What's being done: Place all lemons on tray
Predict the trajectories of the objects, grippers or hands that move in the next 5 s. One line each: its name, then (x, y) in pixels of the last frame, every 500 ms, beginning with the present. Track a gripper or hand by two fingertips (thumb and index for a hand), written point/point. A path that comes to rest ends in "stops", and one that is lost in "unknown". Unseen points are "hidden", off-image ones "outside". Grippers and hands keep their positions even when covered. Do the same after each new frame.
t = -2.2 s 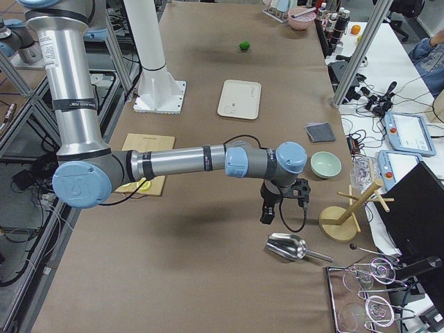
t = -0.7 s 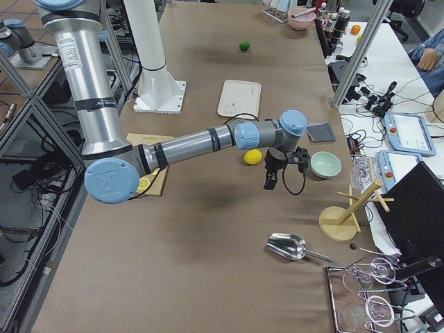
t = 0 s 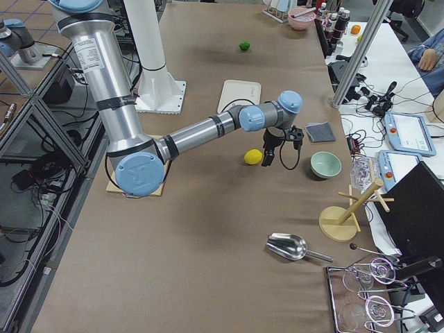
yellow lemon: (253, 157) (253, 157) (253, 157) (253, 157) (253, 157) (253, 157) (253, 157) (251, 146) (248, 122) (244, 111) (242, 106)
green lime: (244, 46) (244, 46) (244, 46) (244, 46) (244, 46) (244, 46) (244, 46) (245, 44) (247, 41) (252, 39) (255, 37)
right gripper: (266, 166)/(267, 162) (265, 162)/(266, 157) (264, 158)/(265, 153) (262, 162)/(263, 155) (260, 163)/(261, 156) (258, 164)/(259, 157) (256, 164)/(256, 156) (253, 152)/(254, 144) (251, 129)/(252, 121) (247, 117)/(248, 110) (248, 112)/(249, 105)
left gripper: outside outside (256, 12)/(257, 9) (254, 29)/(255, 25) (249, 38)/(251, 34) (246, 46)/(247, 41) (245, 49)/(246, 44) (245, 49)/(246, 43) (248, 44)/(249, 39) (253, 42)/(253, 37) (253, 48)/(254, 43)

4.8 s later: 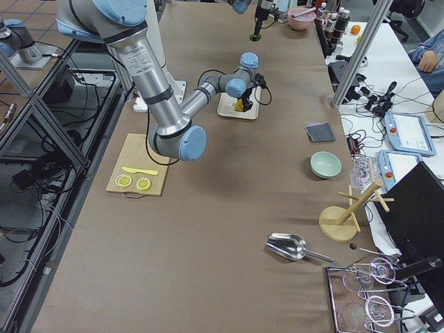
green lime: (255, 37) hidden hidden hidden hidden (240, 93) (240, 93) (239, 92) stops
right gripper: (246, 112)/(246, 105) (251, 112)/(252, 105) (257, 112)/(258, 106) (264, 127)/(265, 120) (272, 144)/(272, 137) (278, 162)/(278, 155) (274, 185)/(275, 177) (269, 201)/(270, 193) (263, 210)/(264, 203) (257, 219)/(259, 212) (257, 221)/(258, 214)
left gripper: (255, 40)/(256, 35) (251, 56)/(252, 51) (246, 72)/(247, 67) (244, 78)/(245, 73) (241, 81)/(243, 76) (241, 81)/(242, 76) (257, 55)/(258, 50) (266, 41)/(266, 37) outside outside outside

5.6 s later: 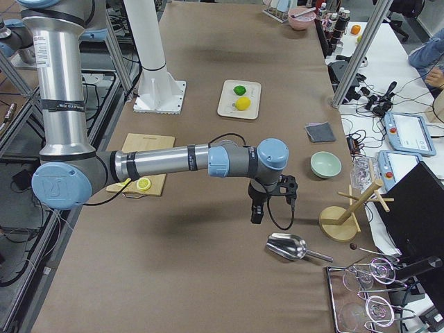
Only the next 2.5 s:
hand on the right: (428, 74)/(424, 78) (422, 76)/(417, 80) stops

